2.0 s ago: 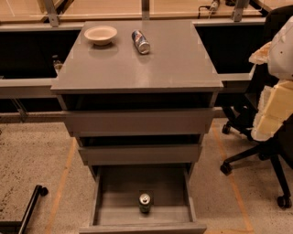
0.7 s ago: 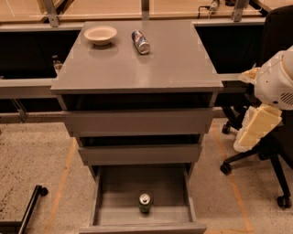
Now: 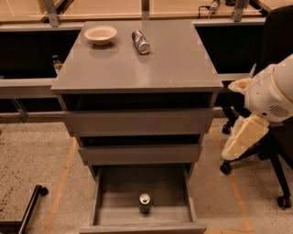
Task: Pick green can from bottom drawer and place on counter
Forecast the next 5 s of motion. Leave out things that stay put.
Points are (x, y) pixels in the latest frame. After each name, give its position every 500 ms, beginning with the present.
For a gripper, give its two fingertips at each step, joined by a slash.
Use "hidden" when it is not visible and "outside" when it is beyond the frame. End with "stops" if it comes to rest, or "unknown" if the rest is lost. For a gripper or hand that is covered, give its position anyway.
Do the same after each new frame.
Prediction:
robot gripper: (225, 157)/(229, 86) (194, 173)/(201, 108) (170, 180)/(178, 121) (168, 182)/(175, 123) (162, 186)/(171, 130) (158, 191)/(166, 140) (153, 196)/(161, 149) (152, 198)/(160, 152) (152, 201)/(161, 157) (154, 203)/(163, 161) (156, 204)/(165, 164)

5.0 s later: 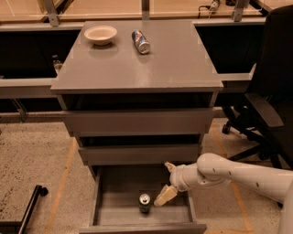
green can: (145, 203) (145, 203) (145, 203) (145, 203) (145, 203) (145, 203) (145, 203) (144, 204) (145, 204) (150, 197) (156, 189)
robot gripper: (156, 204)/(165, 164) (152, 206)/(163, 168) (150, 210)/(162, 175) (150, 211)/(163, 179) (149, 211)/(162, 182) (145, 211)/(159, 184) (141, 213)/(153, 187) (136, 210)/(145, 192) (135, 207)/(142, 193) (141, 198)/(146, 185) (147, 188)/(151, 176)

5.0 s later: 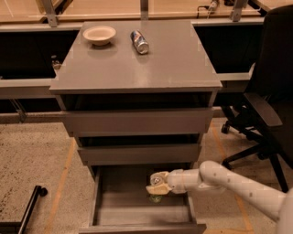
green can: (156, 189) (163, 167) (172, 130) (172, 113) (172, 112) (166, 105) (157, 93) (156, 61) (155, 37) (158, 35) (166, 40)
robot gripper: (147, 188)/(151, 176) (153, 165)/(157, 153) (158, 128)/(162, 117) (158, 110)/(162, 100) (158, 109)/(162, 99) (152, 103)/(156, 91) (142, 91)/(147, 76) (140, 58)/(144, 44) (139, 34)/(143, 20) (142, 30)/(147, 18) (152, 33)/(156, 23)

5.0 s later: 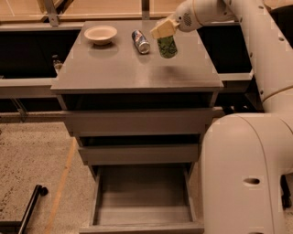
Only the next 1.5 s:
green can: (166, 40) (170, 46) (173, 52) (172, 54)
robot gripper: (152, 33)/(156, 23) (157, 38)/(162, 30) (161, 43)/(166, 35) (157, 48)/(167, 36)

